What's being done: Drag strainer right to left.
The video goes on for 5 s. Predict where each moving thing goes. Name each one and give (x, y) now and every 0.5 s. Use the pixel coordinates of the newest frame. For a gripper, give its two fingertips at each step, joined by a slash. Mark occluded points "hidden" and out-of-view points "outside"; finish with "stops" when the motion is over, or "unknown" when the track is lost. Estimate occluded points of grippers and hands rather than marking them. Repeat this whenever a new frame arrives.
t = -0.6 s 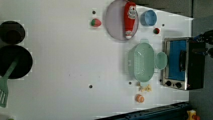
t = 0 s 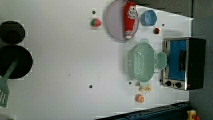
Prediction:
green oval strainer: (141, 63) (141, 63) (141, 63) (140, 63) (139, 63) (137, 63) (126, 67) (118, 68) (111, 66) (103, 65) (95, 63)
black two-finger gripper: outside outside (146, 61)/(152, 74) (139, 58)/(143, 71) (131, 59)/(133, 72) (130, 55)/(131, 70) (118, 59)/(120, 74) (108, 59)/(109, 75) (100, 55)/(100, 72) (91, 54)/(91, 71) (81, 52)/(81, 70)

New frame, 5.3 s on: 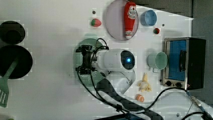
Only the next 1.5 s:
green oval strainer: (91, 62) (83, 62) stops
black two-finger gripper: (76, 51)/(76, 70) (69, 53)/(70, 71) (80, 64)/(85, 83) (122, 57)/(133, 76)

